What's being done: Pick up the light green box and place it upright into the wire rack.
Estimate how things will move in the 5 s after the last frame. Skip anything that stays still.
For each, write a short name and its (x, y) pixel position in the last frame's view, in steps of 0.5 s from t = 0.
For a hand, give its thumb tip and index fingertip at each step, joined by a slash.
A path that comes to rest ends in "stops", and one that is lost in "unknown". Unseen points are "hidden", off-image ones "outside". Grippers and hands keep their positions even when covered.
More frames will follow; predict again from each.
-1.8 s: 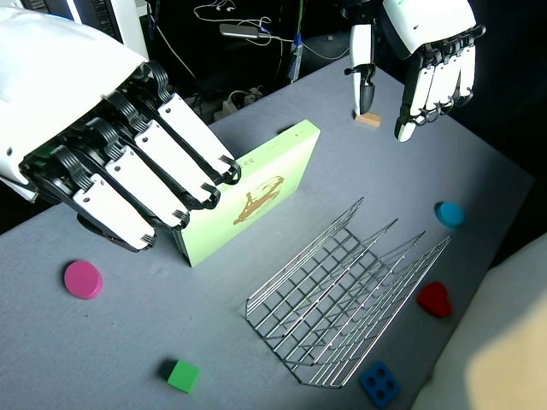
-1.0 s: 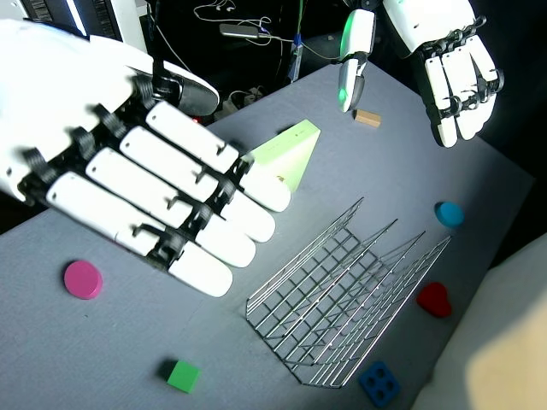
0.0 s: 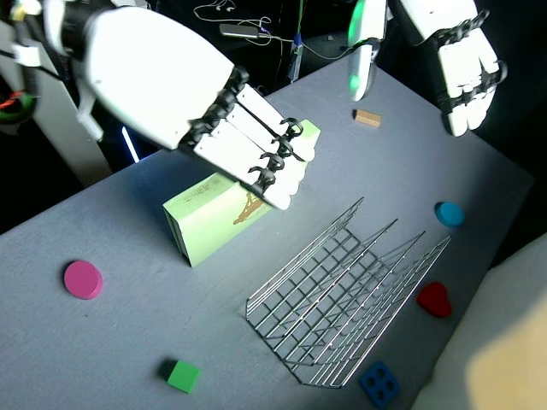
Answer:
left robot hand: (222, 120)/(311, 156) (227, 141)/(312, 166) (228, 147)/(310, 171) (228, 154)/(307, 178) (227, 162)/(302, 190) (228, 164)/(300, 189) (228, 165)/(298, 189) (229, 165)/(296, 188) (230, 165)/(290, 186) (233, 166)/(279, 181) (234, 166)/(265, 175)

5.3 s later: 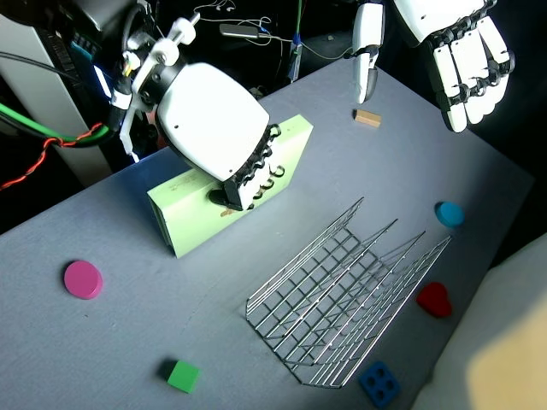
light green box: (230, 184) (255, 177) (274, 204) (303, 211) (318, 216) (324, 226) (332, 228) (340, 235) (338, 242) (334, 250) (329, 256)
left robot hand: (234, 166)/(262, 174) (260, 143)/(296, 155) (286, 157)/(325, 175) (324, 153)/(364, 172) (339, 164)/(380, 179) (345, 177)/(383, 188) (352, 182)/(388, 194) (359, 193)/(394, 204) (355, 207)/(389, 219) (349, 220)/(381, 235) (342, 232)/(372, 247)
right robot hand: (360, 103)/(458, 132) (360, 102)/(460, 131) (369, 100)/(467, 126) (384, 92)/(482, 113) (387, 89)/(482, 110) (377, 90)/(471, 116) stops

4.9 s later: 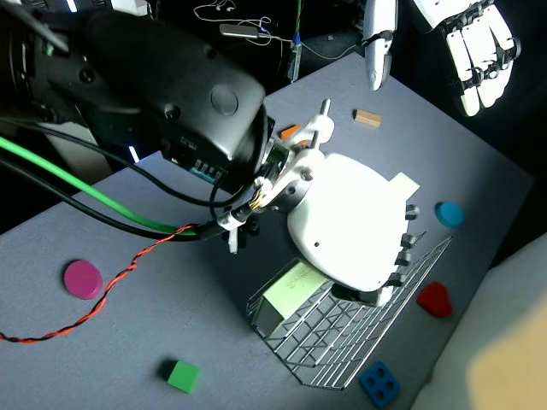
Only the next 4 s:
left robot hand: (344, 231)/(374, 247) (337, 234)/(365, 249) (334, 232)/(385, 249) (327, 227)/(415, 245) (327, 215)/(435, 228) (303, 173)/(401, 183) (225, 160)/(290, 174) (171, 164)/(220, 179) (165, 158)/(213, 170)
right robot hand: (374, 90)/(471, 115) (373, 89)/(472, 115) (371, 91)/(471, 115) (373, 91)/(470, 115) (374, 91)/(470, 115) (374, 91)/(470, 115) (373, 90)/(449, 112) (374, 85)/(422, 88) (370, 84)/(402, 77)

